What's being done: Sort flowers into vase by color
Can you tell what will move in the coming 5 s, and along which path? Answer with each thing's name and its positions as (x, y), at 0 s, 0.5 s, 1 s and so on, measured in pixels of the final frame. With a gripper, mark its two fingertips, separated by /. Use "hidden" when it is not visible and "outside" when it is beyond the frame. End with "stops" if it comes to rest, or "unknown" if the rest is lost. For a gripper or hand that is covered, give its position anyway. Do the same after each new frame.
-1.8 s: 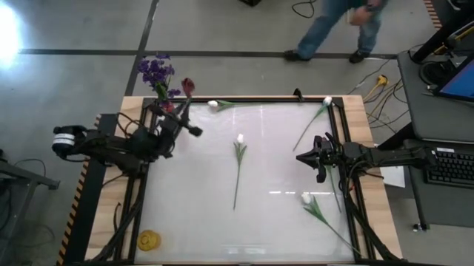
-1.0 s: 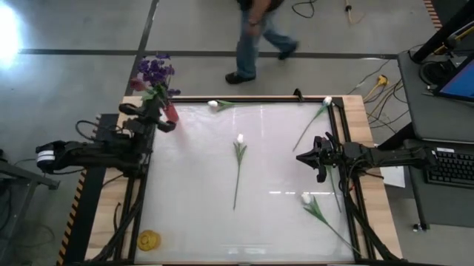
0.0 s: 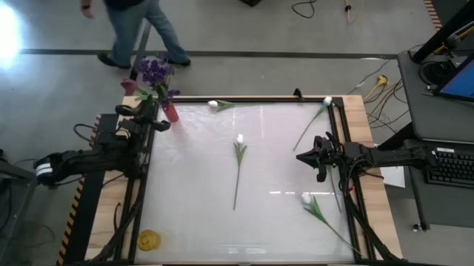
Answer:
red tulip: (148, 100) (157, 93) (158, 92) (158, 90) (158, 88) (156, 87) (156, 89) (162, 98) (163, 97) (160, 94) (156, 91)
purple flower bunch: (159, 78) (160, 78) (161, 78) (161, 78) (159, 77) (156, 77) (155, 76) (156, 76) (156, 76) (152, 76) (147, 76)
robot's left gripper: (151, 94)/(151, 94) (159, 85)/(159, 85) (160, 83)/(160, 83) (162, 82)/(162, 82) (162, 83)/(162, 83) (160, 80)/(160, 80) (165, 81)/(165, 81) (170, 87)/(170, 87) (169, 88)/(169, 88) (169, 88)/(169, 88) (161, 84)/(161, 84)

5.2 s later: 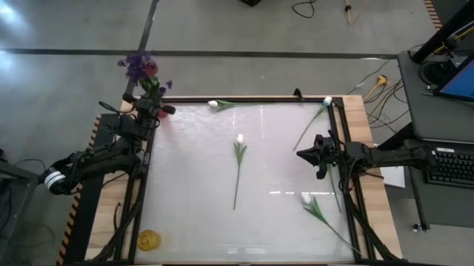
purple flower bunch: (145, 76) (145, 75) (145, 75) (146, 75) (146, 75) (147, 75) (147, 75) (146, 76) (148, 76) (152, 76) (156, 75)
robot's left gripper: (157, 83)/(157, 83) (152, 81)/(152, 81) (150, 81)/(150, 81) (149, 78)/(149, 78) (147, 79)/(147, 79) (150, 84)/(150, 84) (152, 88)/(152, 88) (153, 89)/(157, 89) (152, 94)/(162, 94) stops

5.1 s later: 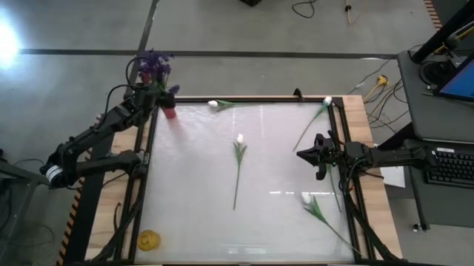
red tulip: (332, 174) (332, 174) (332, 174) (332, 174) (332, 174) (332, 174) (332, 174) (332, 174) (332, 173) (312, 157) (297, 147)
robot's left gripper: (149, 93)/(162, 93) (150, 92)/(159, 92) (147, 98)/(156, 100) (156, 97)/(163, 101) (178, 110)/(179, 118) (195, 120)/(195, 128) (210, 131)/(209, 141) (217, 140)/(217, 150) (206, 134)/(210, 142) (178, 123)/(187, 126) (161, 115)/(175, 114)
robot's right gripper: (296, 155)/(296, 155) (296, 155)/(296, 155) (296, 155)/(296, 155) (297, 150)/(297, 150) (295, 149)/(295, 149) (301, 152)/(301, 152) (317, 153)/(325, 150) (325, 149)/(331, 147) (324, 150)/(324, 149) (303, 129)/(304, 129) (289, 129)/(289, 128)

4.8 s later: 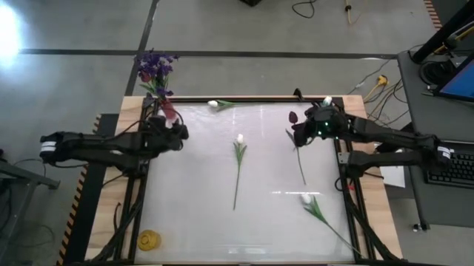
red tulip: (298, 146) (296, 149) (294, 151) (281, 153) (253, 136) (234, 124) (215, 113) (200, 106) (199, 106) (199, 111) (195, 110)
robot's left gripper: (167, 118)/(178, 119) (162, 113)/(177, 111) (170, 110)/(184, 110) (155, 110)/(170, 109) (160, 113)/(172, 115) (152, 111)/(164, 113) (160, 117)/(170, 121) (182, 119)/(187, 128) (193, 103)/(200, 114) (203, 109)/(203, 110) (200, 109)/(200, 109)
robot's right gripper: (292, 126)/(292, 126) (289, 130)/(289, 130) (289, 130)/(289, 130) (274, 139)/(274, 139) (255, 123)/(255, 123) (235, 119)/(235, 119) (218, 101)/(218, 101) (202, 94)/(202, 94) (200, 95)/(200, 95) (199, 100)/(199, 100) (200, 107)/(201, 103)

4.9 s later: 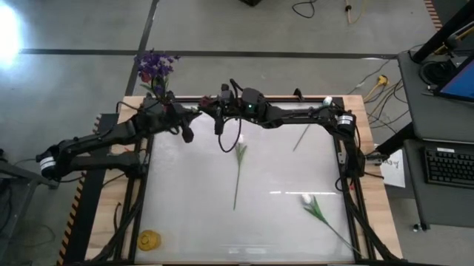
red tulip: (156, 94) (156, 94) (156, 94) (156, 94) (156, 94) (156, 94) (156, 94) (154, 94) (150, 94) stops
red tulip: (196, 113) (187, 99) (179, 89) (179, 88) (177, 87) (176, 85) (174, 84) (168, 81) (167, 82) (163, 81) (162, 80)
purple flower bunch: (157, 75) (157, 75) (157, 75) (157, 75) (157, 75) (157, 75) (156, 75) (155, 75) (149, 76) (141, 77) (141, 77)
robot's left gripper: (200, 111)/(200, 111) (192, 94)/(192, 94) (183, 81)/(183, 81) (179, 81)/(179, 81) (179, 79)/(179, 79) (179, 78)/(179, 78) (175, 77)/(175, 77) (168, 76)/(168, 76) (167, 77)/(167, 77) (160, 77)/(160, 77) (164, 77)/(164, 77)
robot's right gripper: (199, 107)/(199, 105) (210, 108)/(211, 98) (225, 113)/(228, 105) (231, 111)/(233, 106) stops

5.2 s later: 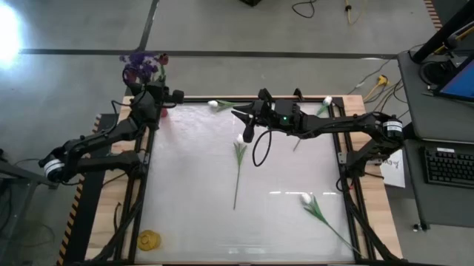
red tulip: (147, 94) (149, 94) (152, 94) (156, 94) (159, 95) (160, 95) (156, 94) stops
red tulip: (162, 80) (164, 78) (166, 78) (169, 79) (172, 81) (171, 81) (170, 81) (170, 79) (168, 80) (157, 87) (138, 89)
red vase: (160, 108) (162, 108) (165, 108) (168, 109) (170, 109) (171, 110) (168, 109) stops
purple flower bunch: (144, 76) (148, 76) (152, 75) (156, 75) (161, 76) (161, 76) (158, 75) stops
robot's left gripper: (163, 76)/(163, 76) (166, 74)/(166, 74) (168, 73)/(168, 73) (173, 75)/(173, 75) (176, 77)/(176, 77) (171, 75)/(171, 75) (173, 77)/(173, 77) (171, 72)/(171, 72) (173, 73)/(173, 73) (161, 83)/(161, 83) (123, 84)/(123, 84)

